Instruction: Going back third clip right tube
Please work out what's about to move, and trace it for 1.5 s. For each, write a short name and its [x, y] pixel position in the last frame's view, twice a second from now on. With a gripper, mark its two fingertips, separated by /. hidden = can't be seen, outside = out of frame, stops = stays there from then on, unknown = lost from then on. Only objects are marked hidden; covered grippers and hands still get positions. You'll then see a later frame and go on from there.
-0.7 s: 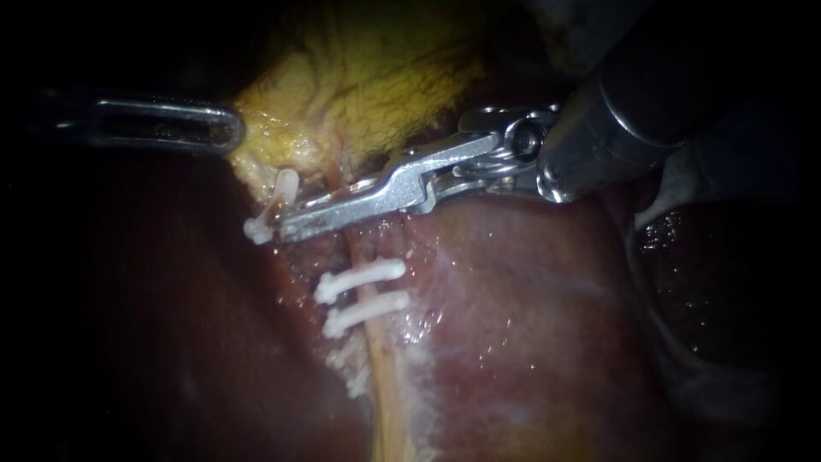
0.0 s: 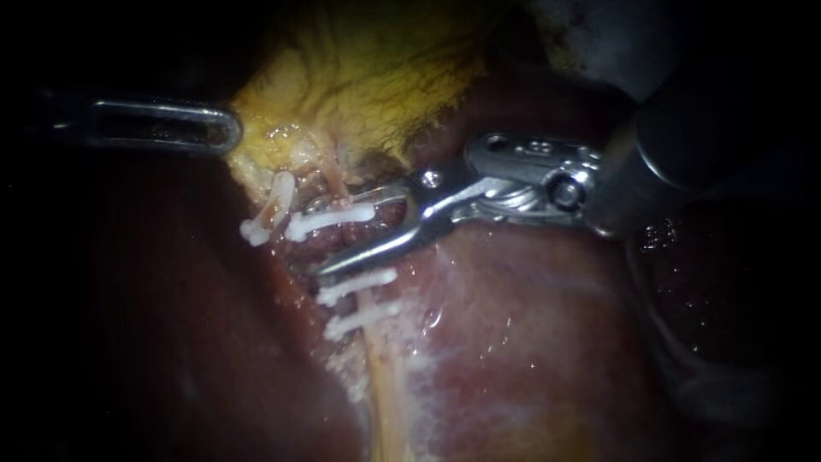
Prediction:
right gripper: [312, 205]/[317, 276] [398, 195]/[398, 281] [482, 205]/[484, 298] [505, 209]/[507, 307]

